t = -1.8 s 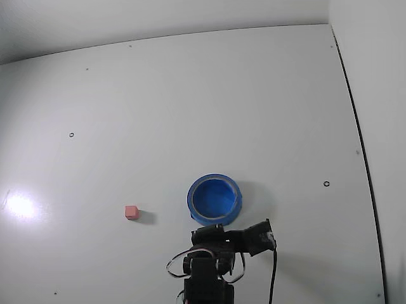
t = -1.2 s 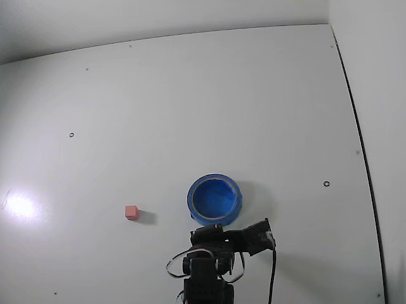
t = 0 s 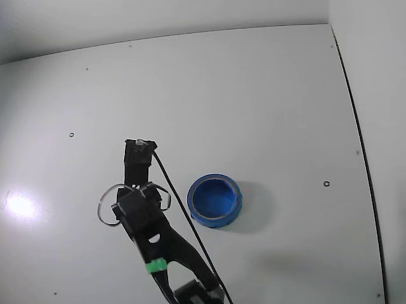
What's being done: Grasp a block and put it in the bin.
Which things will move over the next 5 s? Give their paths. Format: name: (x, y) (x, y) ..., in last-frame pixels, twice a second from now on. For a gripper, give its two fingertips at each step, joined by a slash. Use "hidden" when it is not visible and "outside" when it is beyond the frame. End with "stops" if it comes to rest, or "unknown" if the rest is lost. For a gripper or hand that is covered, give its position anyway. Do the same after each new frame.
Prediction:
pink block: hidden hidden hidden hidden hidden hidden hidden hidden (217, 181) hidden (218, 196)
gripper: (142, 205)/(124, 199) (138, 203)/(109, 193) (147, 215)/(118, 206) (140, 205)/(110, 197) (140, 204)/(110, 196) (143, 209)/(119, 203) (141, 207)/(134, 204) (163, 169)/(156, 163) (218, 193)/(214, 186) (213, 206)/(208, 199) (212, 208)/(207, 200)

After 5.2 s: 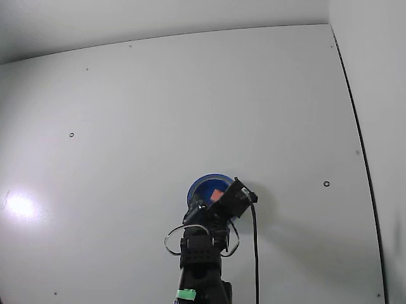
gripper: (212, 208)/(201, 191) (206, 183)/(205, 182) (221, 173)/(221, 173) (230, 230)/(230, 230) (208, 232)/(208, 232) (203, 232)/(203, 232) stops

